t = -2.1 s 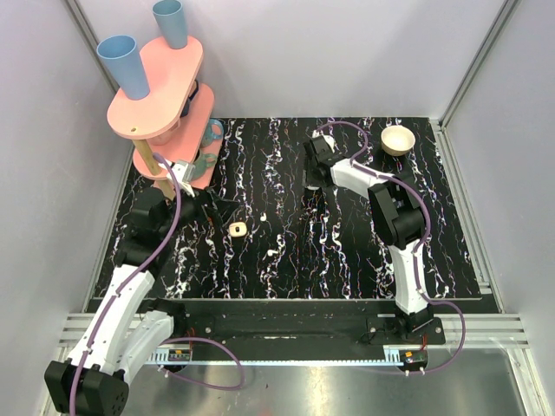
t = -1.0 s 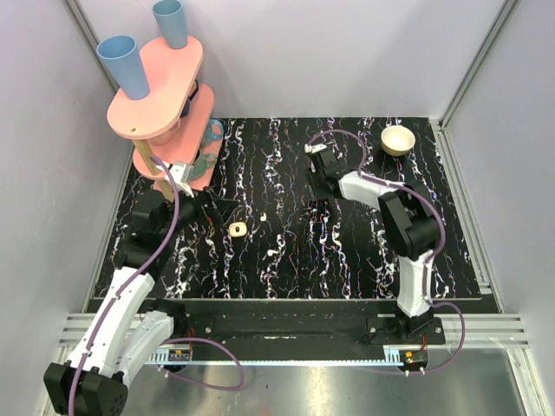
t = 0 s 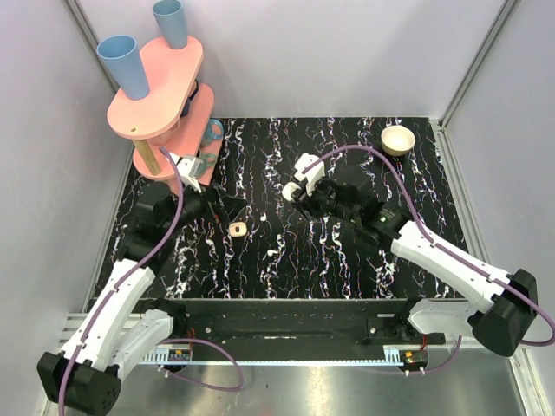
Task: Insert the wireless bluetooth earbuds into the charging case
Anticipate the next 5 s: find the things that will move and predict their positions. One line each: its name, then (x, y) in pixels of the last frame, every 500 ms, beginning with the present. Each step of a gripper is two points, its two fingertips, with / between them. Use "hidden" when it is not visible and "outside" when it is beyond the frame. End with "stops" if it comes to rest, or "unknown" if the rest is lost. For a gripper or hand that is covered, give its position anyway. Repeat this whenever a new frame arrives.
white charging case: (290, 191) (289, 197) (283, 203) (277, 203) (277, 201) (278, 200) (279, 201) (280, 202) (282, 204) (263, 204) (256, 207)
left gripper: (247, 202)/(229, 224) (253, 202)/(232, 223) (260, 203)/(237, 223) (270, 207)/(244, 226) (274, 203)/(249, 225) (276, 201)/(252, 225) (278, 201)/(256, 223) (280, 202)/(263, 219) (283, 204)/(278, 210) (264, 204)/(263, 211) (257, 207)/(257, 215)
right gripper: (290, 198)/(295, 187) (289, 204)/(293, 193) (283, 209)/(287, 199) (278, 209)/(282, 199) (279, 208)/(283, 198) (280, 207)/(284, 198) (281, 207)/(285, 198) (282, 208)/(286, 199) (283, 210)/(289, 200) (293, 225)/(316, 180) (286, 224)/(299, 184)

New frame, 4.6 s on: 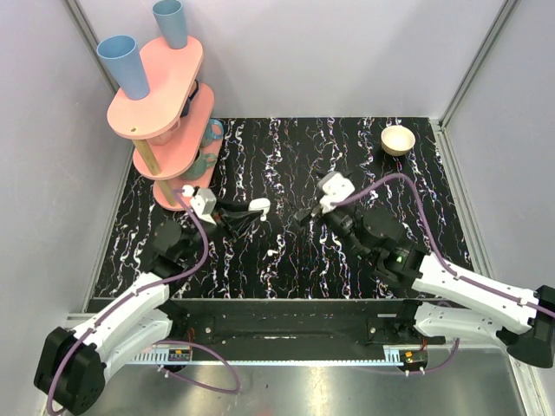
white charging case: (259, 205) (255, 208) (251, 210) (250, 212) (250, 212) (250, 212) (251, 210) stops
left gripper: (260, 205)/(259, 213) (255, 207)/(256, 215) (251, 209)/(253, 217) (250, 211)/(253, 218) (250, 211)/(253, 218) (250, 211)/(253, 218) (250, 209)/(254, 216) (250, 208)/(254, 215) stops
right gripper: (296, 221)/(319, 174) (283, 225)/(293, 188) (271, 230)/(266, 202) (273, 216)/(259, 195) (279, 206)/(257, 187) (280, 212)/(252, 187) (270, 215)/(248, 192) (265, 214)/(246, 195) (260, 212)/(247, 198) (258, 210)/(246, 198) (256, 207)/(245, 198)

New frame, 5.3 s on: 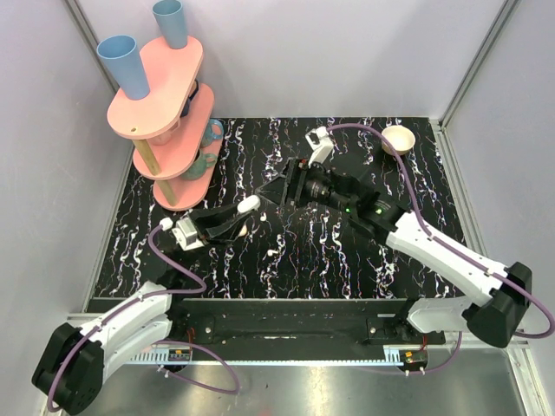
white charging case: (249, 205) (255, 205) (259, 205) (260, 205) (260, 206) stops
left gripper: (248, 203)/(252, 211) (255, 204)/(258, 212) (259, 205)/(261, 213) (259, 205)/(262, 214) (259, 207)/(263, 215) (259, 208)/(262, 217) (259, 209)/(261, 217) (256, 205)/(259, 214) (254, 204)/(258, 213) (255, 206)/(259, 216) (257, 209)/(260, 218)
right gripper: (264, 198)/(256, 192) (269, 206)/(263, 200) (271, 210)/(267, 204) (269, 208)/(265, 204) (267, 207)/(264, 202) (268, 206)/(264, 201) (267, 207)/(264, 201) (266, 213)/(261, 207) (264, 213)/(260, 208) (262, 208)/(258, 203) (260, 204)/(256, 199)

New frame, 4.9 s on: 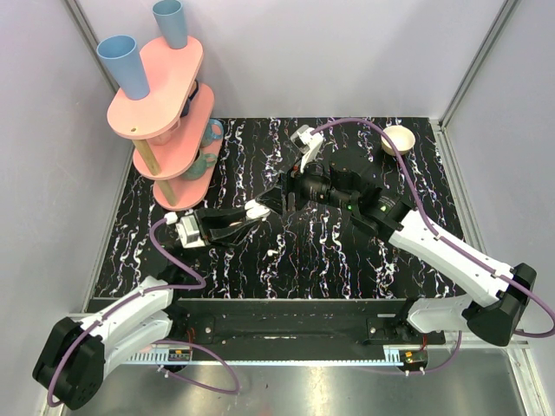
left gripper: (257, 209)/(260, 218) (256, 208)/(259, 217) (254, 207)/(257, 215) (252, 207)/(257, 216) (251, 205)/(255, 215) (249, 204)/(254, 214) (247, 203)/(253, 214) (246, 203)/(252, 213) stops
right gripper: (260, 204)/(256, 198) (260, 209)/(255, 203) (259, 214)/(255, 208) (252, 207)/(246, 202) (250, 205)/(244, 199) stops

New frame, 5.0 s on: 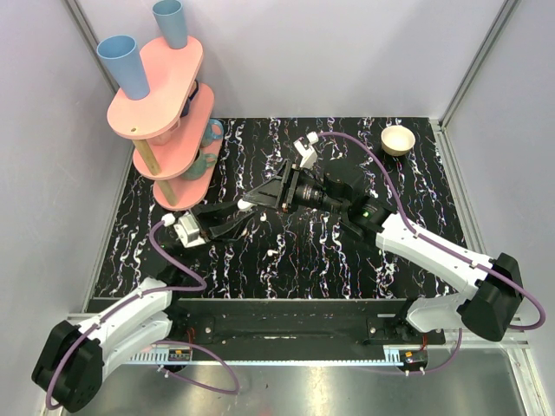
white charging case: (247, 204) (247, 203) (247, 203) (247, 202) (246, 202) (246, 202) (246, 200) (245, 198) (250, 195) (254, 196) (256, 196)
left gripper: (243, 201)/(255, 214) (244, 200)/(254, 211) (245, 199)/(253, 210) (244, 198)/(253, 209) (244, 198)/(252, 209) (243, 198)/(251, 208) (243, 198)/(251, 207) (242, 196)/(248, 206) (248, 194)/(253, 203) (253, 195)/(256, 205) (255, 197)/(258, 206)
right gripper: (248, 203)/(243, 198) (248, 203)/(243, 197) (248, 203)/(243, 197) (248, 202)/(243, 196) (247, 202)/(243, 196) (247, 202)/(243, 196) (248, 201)/(244, 195) (261, 196)/(257, 191) (265, 201)/(262, 197) stops

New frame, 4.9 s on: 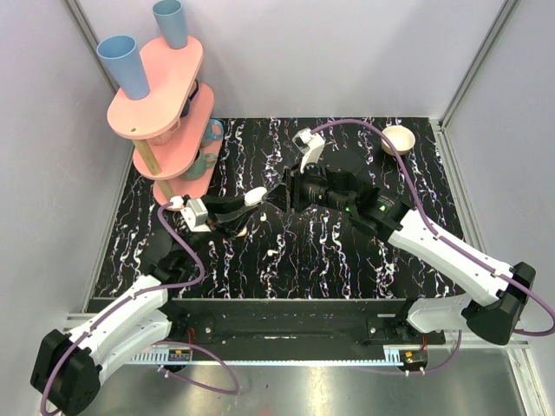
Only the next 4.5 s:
white charging case: (256, 196) (257, 199) (248, 198) (227, 199) (222, 200) stops
left gripper: (254, 196)/(258, 205) (258, 201)/(262, 211) (248, 200)/(253, 209) (227, 202)/(235, 211) (222, 204)/(231, 212) stops
right gripper: (265, 201)/(262, 197) (265, 196)/(261, 192) (288, 179)/(284, 174) (281, 220)/(284, 215) (273, 244)/(280, 239) (270, 251)/(279, 247) (271, 251)/(279, 247) (273, 251)/(279, 248) (277, 248)/(282, 246) (286, 244)/(291, 244)

